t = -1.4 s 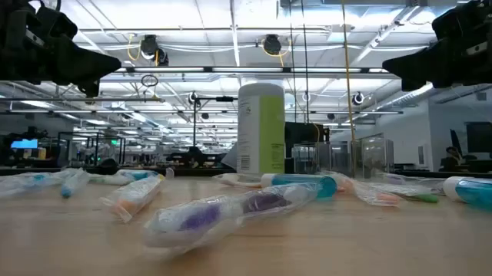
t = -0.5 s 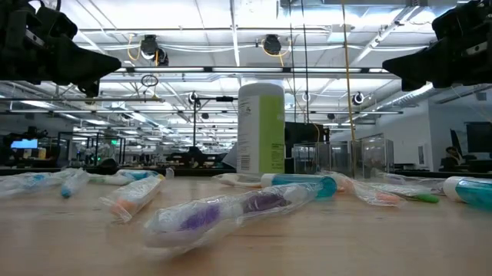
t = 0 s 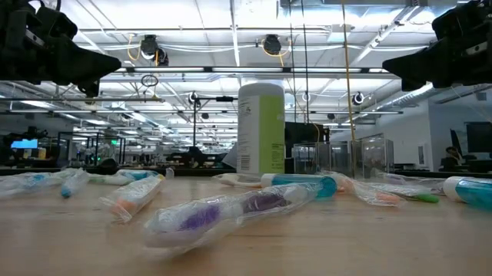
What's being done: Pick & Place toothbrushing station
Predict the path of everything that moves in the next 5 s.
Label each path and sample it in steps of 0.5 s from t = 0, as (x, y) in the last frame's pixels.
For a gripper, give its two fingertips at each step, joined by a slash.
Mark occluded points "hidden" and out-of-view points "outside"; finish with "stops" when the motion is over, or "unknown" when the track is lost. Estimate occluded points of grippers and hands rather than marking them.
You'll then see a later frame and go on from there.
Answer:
robot's left gripper: (120, 65)/(118, 63) (120, 65)/(118, 63) (120, 67)/(118, 66) (120, 69)/(118, 67) (120, 69)/(118, 67) (122, 70)/(120, 69) (120, 34)/(118, 32) (128, 50)/(128, 48) (127, 22)/(126, 20) (159, 36)/(158, 35) (169, 61)/(169, 60)
robot's right gripper: (387, 80)/(386, 80) (387, 80)/(386, 80) (388, 77)/(388, 78) (388, 77)/(388, 77) (388, 76)/(388, 77) (383, 40)/(383, 40) (375, 64)/(375, 65) (365, 60)/(364, 71) (305, 70)/(308, 77) (346, 102)/(351, 111) (479, 140)/(490, 145)

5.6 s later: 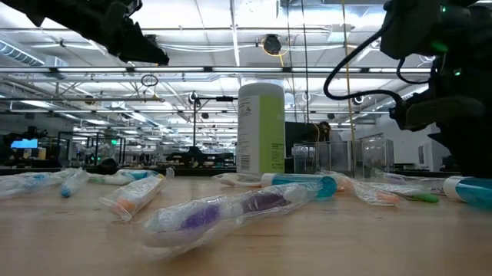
wrapped orange and white toothbrush: hidden (470, 167) (399, 118) (350, 98) (359, 133) (361, 140) stops
small blue mouthwash bottle: (138, 176) (138, 176) (138, 176) (138, 176) (138, 176) (138, 176) (138, 176) (138, 176) (138, 176) (139, 176) (157, 176)
robot's left gripper: (169, 62)/(169, 61) (169, 62)/(169, 61) (169, 62)/(169, 61) (169, 61)/(169, 60) (169, 61)/(169, 60) (169, 61)/(169, 60) (165, 69)/(165, 68) (157, 82)/(156, 81) (114, 130)/(111, 132) (84, 165)/(83, 169) (83, 182)/(82, 184)
robot's right gripper: (490, 187)/outside (478, 169)/(479, 169) (341, 69)/(342, 70) (338, 82)/(338, 83) (343, 102)/(347, 103) (359, 104)/(365, 105) (332, 71)/(337, 75) (328, 78)/(333, 81) stops

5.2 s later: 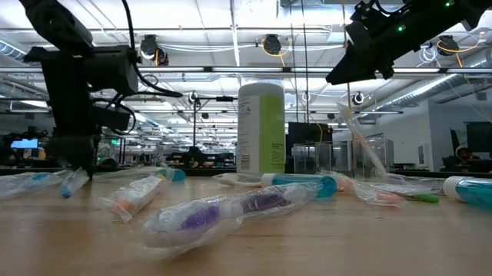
wrapped green and white toothbrush: (123, 174) (173, 137) (258, 90) (262, 89) (266, 88) (267, 91) (267, 95) (277, 99) (297, 105) (306, 116) (315, 126)
robot's left gripper: (84, 177)/(84, 177) (185, 99)/(185, 99) (243, 62)/(242, 62) (256, 54)/(256, 54) (257, 55)/(256, 55) (260, 52)/(260, 53) (257, 60)/(256, 62) (243, 68)/(243, 78) (235, 65)/(237, 70) (239, 71)/(242, 72) (219, 99)/(223, 102)
robot's right gripper: (328, 78)/(333, 81) (322, 69)/(326, 73) (282, 55)/(284, 64) (267, 57)/(267, 67) (264, 63)/(263, 74) (263, 62)/(263, 71) (263, 69)/(263, 70) (266, 81)/(266, 81) (306, 71)/(306, 71) (312, 99)/(312, 99) (316, 112)/(317, 112)

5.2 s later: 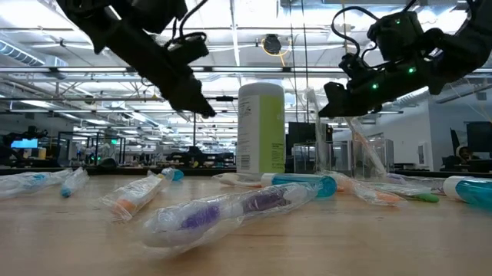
wrapped green and white toothbrush: (318, 130) (311, 135) (303, 142) stops
small blue mouthwash bottle: (172, 175) (172, 175) (172, 175) (172, 175) (170, 174) (170, 174) (169, 174) (169, 174) (170, 174) (206, 129) (233, 70)
robot's left gripper: (210, 111)/(214, 115) (168, 146)/(176, 148) (155, 159)/(166, 157) (156, 165)/(168, 162) (167, 172)/(178, 169) (189, 163)/(193, 164) (183, 162)/(188, 165) (179, 175)/(187, 179) (190, 176)/(193, 177) (227, 128)/(231, 126) (253, 44)/(255, 38)
robot's right gripper: (322, 114)/(324, 114) (320, 114)/(327, 116) (319, 113)/(327, 115) (318, 108)/(325, 110) (315, 106)/(322, 109) (315, 106)/(322, 109) (315, 106)/(322, 109) (315, 106)/(322, 109) (315, 105)/(322, 108) (306, 88)/(311, 93) (295, 29)/(294, 42)

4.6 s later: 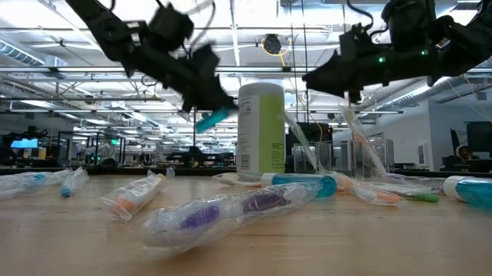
small blue mouthwash bottle: (215, 118) (238, 57) (239, 36) (240, 20) (241, 14) (241, 18) (242, 19) (244, 25) (245, 37) (246, 51) (265, 69)
robot's left gripper: (237, 104)/(240, 101) (254, 40)/(256, 35) (258, 9)/(258, 0) outside outside outside outside (261, 0)/outside (260, 14)/(261, 9) (258, 27)/(260, 21) (252, 37)/(257, 29)
robot's right gripper: (303, 77)/(307, 84) (283, 25)/(282, 37) (253, 29)/(253, 46) outside/(246, 22) (232, 8)/(232, 30) (232, 15)/(232, 29) (231, 18)/(232, 31) (231, 30)/(232, 41) (231, 42)/(234, 51) (233, 55)/(237, 63) (241, 83)/(246, 89)

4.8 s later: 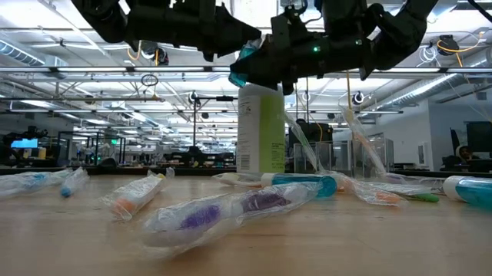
small blue mouthwash bottle: (247, 61) (294, 80) (324, 113) (333, 138) (338, 152) (341, 153) stops
robot's right gripper: (234, 69)/(238, 76) (284, 96)/(288, 98) (322, 130)/(328, 130) (328, 143)/(335, 143) (326, 146)/(335, 145) (324, 136)/(331, 136) (324, 113)/(328, 114) (336, 126)/(340, 127) (342, 130)/(346, 130) (347, 130)/(352, 128) (349, 126)/(354, 123)

